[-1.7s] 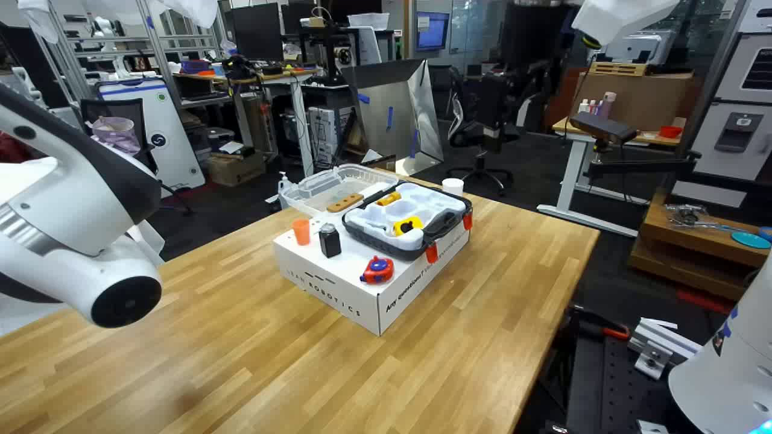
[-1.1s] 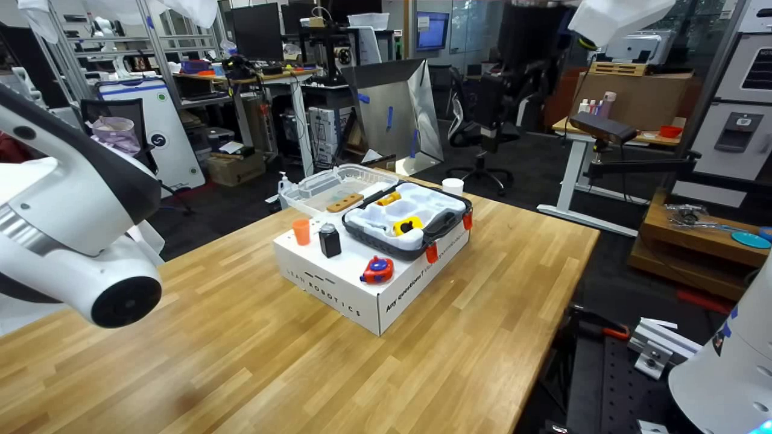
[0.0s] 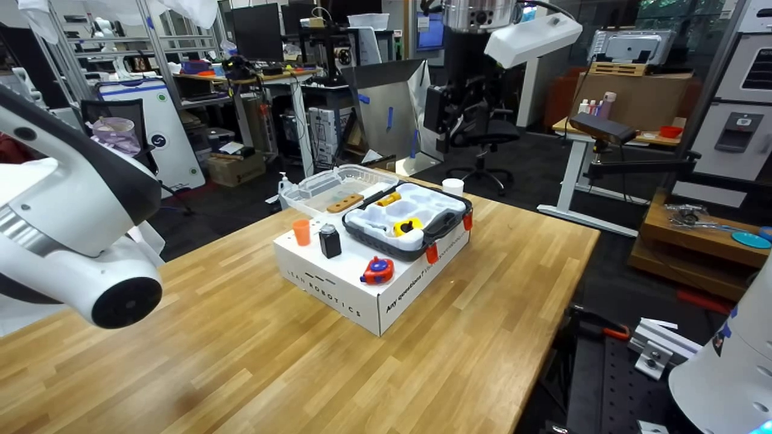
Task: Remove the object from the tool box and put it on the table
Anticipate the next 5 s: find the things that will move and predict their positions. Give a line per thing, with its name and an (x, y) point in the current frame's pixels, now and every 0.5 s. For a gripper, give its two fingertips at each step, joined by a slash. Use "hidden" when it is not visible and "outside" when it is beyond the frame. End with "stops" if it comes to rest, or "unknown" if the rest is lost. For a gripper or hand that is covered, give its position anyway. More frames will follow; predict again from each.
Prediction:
gripper: (478, 131)/(443, 149) (477, 133)/(443, 151) (454, 140)/(418, 156) (438, 144)/(397, 156) (438, 143)/(396, 155) (428, 140)/(387, 150) (407, 142)/(366, 148) (404, 143)/(363, 149) (404, 146)/(363, 151) (404, 157)/(366, 156) (402, 158)/(367, 155)

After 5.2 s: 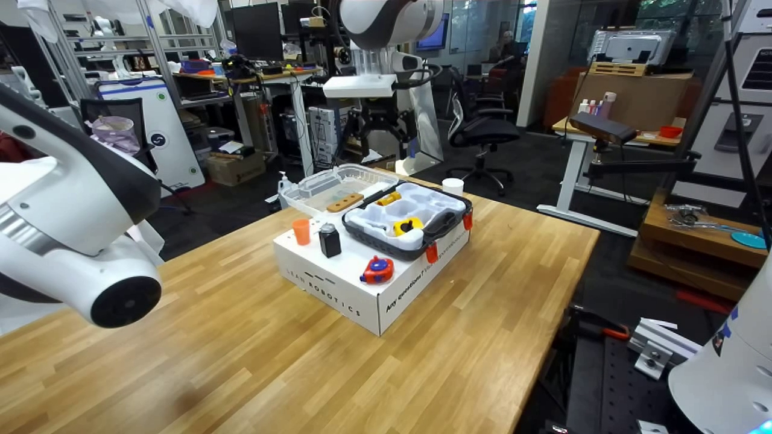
gripper: (402, 158)/(368, 155) (401, 168)/(367, 165) (400, 174)/(370, 170) (402, 176)/(374, 172) (402, 179)/(373, 174) (406, 190)/(379, 185) (408, 194)/(381, 190) stops

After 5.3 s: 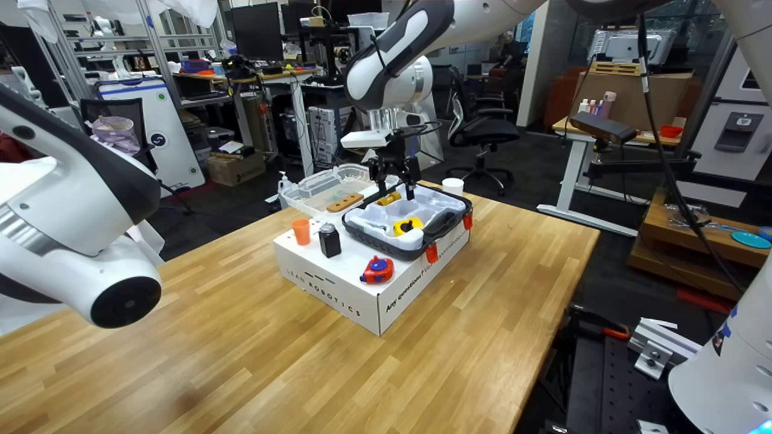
yellow toy bolt: (388, 199) (388, 199) (390, 200) (394, 201) (393, 200) (387, 192) (386, 186) (390, 188) (394, 191) (395, 209) (398, 241)
gripper: (410, 199)/(385, 196) (411, 199)/(386, 197) (408, 202)/(388, 200) (400, 204)/(393, 203) (397, 202)/(393, 202) (388, 193)/(384, 192) (389, 181)/(384, 181) (398, 174)/(391, 174) (400, 181)/(393, 182) (402, 204)/(394, 206) (406, 252)/(395, 254)

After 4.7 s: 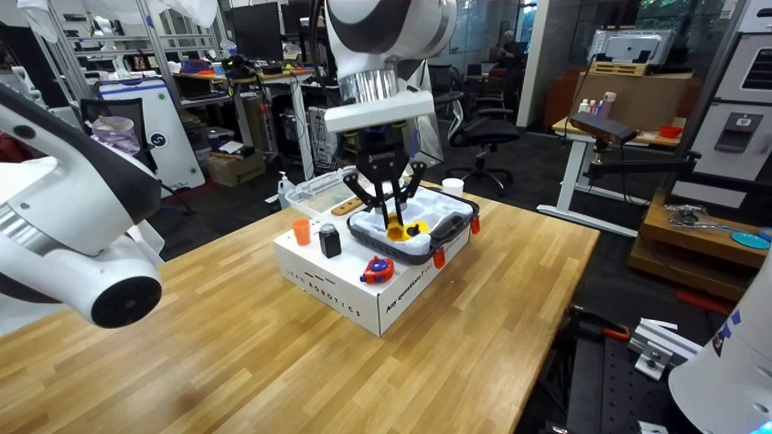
yellow toy bolt: (394, 227) (401, 253) (398, 261) (391, 274) (378, 302) (374, 310) (351, 319) (336, 339) (332, 356) (331, 370) (330, 383)
gripper: (399, 224)/(390, 226) (407, 254)/(397, 256) (407, 254)/(397, 256) (391, 276)/(381, 279) (377, 306)/(367, 311) (378, 306)/(367, 310) (358, 309)/(347, 313) (339, 339)/(329, 342) (344, 360)/(334, 364) (343, 379)/(334, 383) (338, 379)/(329, 382)

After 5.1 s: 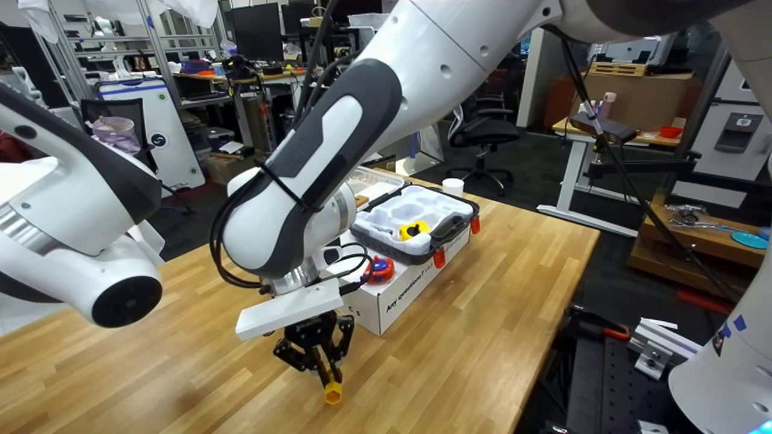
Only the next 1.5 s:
gripper: (338, 378)/(329, 381) (346, 374)/(328, 380) (355, 353)/(312, 366) (414, 311)/(358, 326)

